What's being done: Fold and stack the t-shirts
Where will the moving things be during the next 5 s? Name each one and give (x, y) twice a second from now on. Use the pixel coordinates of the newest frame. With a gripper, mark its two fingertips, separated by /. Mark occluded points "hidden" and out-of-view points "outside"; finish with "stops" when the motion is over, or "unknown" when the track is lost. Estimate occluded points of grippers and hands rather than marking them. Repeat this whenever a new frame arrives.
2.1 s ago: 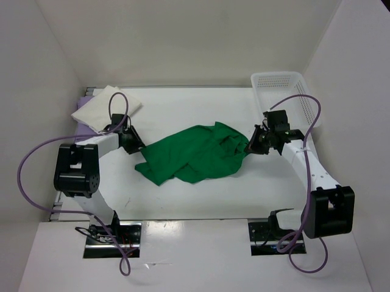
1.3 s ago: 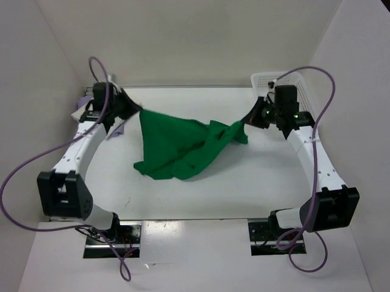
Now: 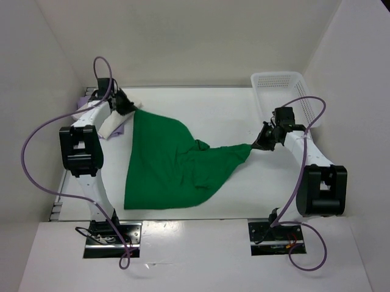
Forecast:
green t-shirt: (174, 165) (177, 142) (178, 138) (178, 138) (178, 138) (178, 138) (178, 138) (180, 140) (183, 143) stops
left gripper: (138, 108)/(135, 111) (142, 94)/(126, 79) (130, 119)/(124, 119) (131, 134)/(124, 140) (137, 146)/(124, 153) (139, 151)/(124, 159) (139, 149)/(125, 158) (135, 149)/(123, 158) (126, 154)/(119, 162) (121, 158)/(117, 166) (122, 160)/(119, 167)
right gripper: (250, 145)/(252, 148) (249, 132)/(255, 136) (224, 121)/(233, 124) (211, 121)/(221, 123) (201, 124)/(212, 125) (199, 126)/(207, 126) (203, 129)/(208, 129) (212, 141)/(217, 141) (225, 159)/(231, 160) (232, 171)/(239, 174) (231, 172)/(238, 177)

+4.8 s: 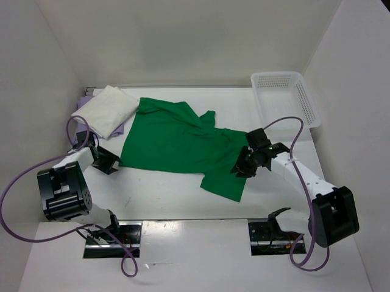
green t-shirt: (185, 145) (185, 145) (186, 144) (186, 143) (186, 144) (186, 127) (189, 76) (197, 108) (192, 90) (194, 70) (192, 103)
left gripper: (121, 160)/(117, 170) (123, 160)/(121, 164) (120, 145)/(119, 147) (120, 137)/(118, 139) (123, 142)/(121, 144) (112, 117)/(110, 120) (75, 39)/(72, 44) (104, 66)/(102, 69) (112, 52)/(110, 55) (107, 58)/(105, 61) (120, 116)/(118, 119)
right gripper: (230, 172)/(237, 176) (232, 172)/(240, 177) (231, 183)/(238, 190) (227, 194)/(232, 199) (221, 200)/(225, 202) (235, 152)/(238, 155) (281, 40)/(283, 46) (263, 32)/(263, 39) (256, 23)/(257, 30) (259, 40)/(261, 46) (253, 113)/(256, 116)

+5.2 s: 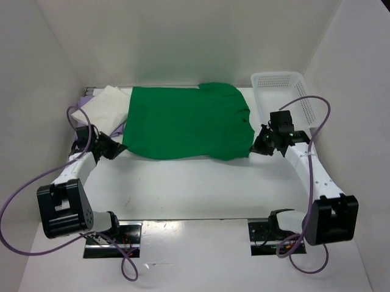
green t-shirt: (190, 123) (193, 132) (194, 133) (194, 128) (194, 125) (194, 125) (194, 125) (194, 125) (194, 127) (195, 135) (197, 141)
left gripper: (127, 146)/(126, 148) (127, 156)/(125, 158) (128, 153)/(126, 155) (129, 140)/(127, 142) (133, 134)/(131, 136) (128, 139)/(125, 145) (127, 144)/(124, 149) (128, 147)/(125, 151) (129, 152)/(127, 154) (127, 162)/(125, 165) (130, 158)/(127, 160)
right gripper: (249, 150)/(252, 152) (250, 163)/(253, 166) (250, 155)/(253, 158) (249, 131)/(252, 134) (247, 120)/(250, 123) (248, 117)/(253, 122) (250, 126)/(255, 131) (253, 142)/(256, 147) (256, 156)/(258, 160) (262, 159)/(263, 162) (254, 159)/(257, 162)

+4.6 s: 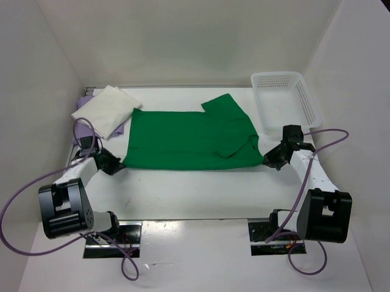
green t-shirt: (196, 137) (197, 142) (199, 145) (199, 145) (199, 145) (199, 145) (198, 146) (195, 149) (192, 153) stops
left gripper: (127, 165)/(125, 167) (130, 156)/(128, 158) (157, 156)/(154, 158) (169, 165)/(166, 167) (174, 170)/(171, 173) (172, 167)/(169, 169) (170, 167)/(167, 170) (164, 177)/(162, 180) (148, 159)/(146, 162) (134, 124)/(131, 128) (134, 119)/(128, 125)
right gripper: (263, 159)/(264, 163) (251, 159)/(254, 162) (235, 166)/(241, 168) (231, 165)/(236, 167) (226, 157)/(229, 159) (220, 148)/(223, 150) (211, 159)/(214, 161) (201, 175)/(205, 177) (200, 165)/(204, 167) (209, 151)/(213, 153) (228, 161)/(232, 163)

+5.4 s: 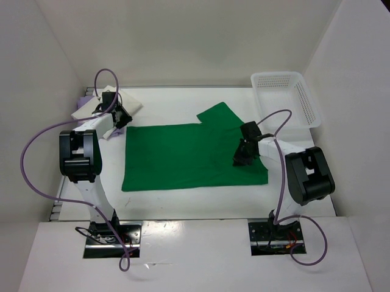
green t-shirt: (197, 154) (198, 155) (198, 155) (198, 155) (198, 155) (198, 155) (198, 154) (198, 154) (198, 156) (198, 162) (198, 165)
left gripper: (132, 119)/(126, 126) (133, 120)/(127, 127) (133, 122)/(128, 128) (133, 123)/(130, 128) (134, 124)/(131, 128) (136, 125)/(133, 128) (136, 125)/(133, 127) (135, 123)/(132, 126) (132, 127)/(130, 129) (127, 138)/(125, 140) (123, 145)/(119, 150)
right gripper: (233, 164)/(236, 165) (231, 154)/(236, 157) (227, 138)/(234, 142) (222, 115)/(231, 120) (222, 95)/(231, 101) (221, 99)/(229, 103) (223, 101)/(227, 103) (226, 100)/(230, 102) (234, 110)/(237, 113) (249, 136)/(251, 138) (256, 152)/(261, 156)

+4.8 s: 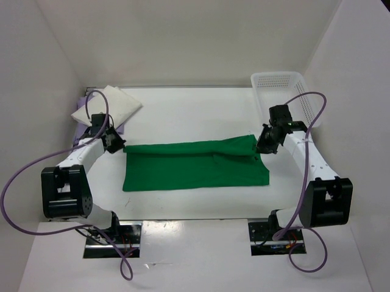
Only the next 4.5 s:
left gripper: (126, 142)/(124, 147) (118, 148)/(113, 154) (144, 148)/(140, 152) (144, 160)/(139, 164) (142, 157)/(137, 161) (143, 153)/(138, 157) (146, 149)/(141, 153) (148, 144)/(144, 148) (149, 151)/(144, 156) (136, 158)/(131, 163)
right gripper: (255, 150)/(259, 153) (258, 156)/(264, 160) (228, 149)/(236, 150) (218, 147)/(227, 149) (219, 147)/(225, 149) (221, 150)/(224, 151) (216, 165)/(219, 165) (214, 166)/(219, 167) (227, 158)/(232, 158) (234, 154)/(238, 155)

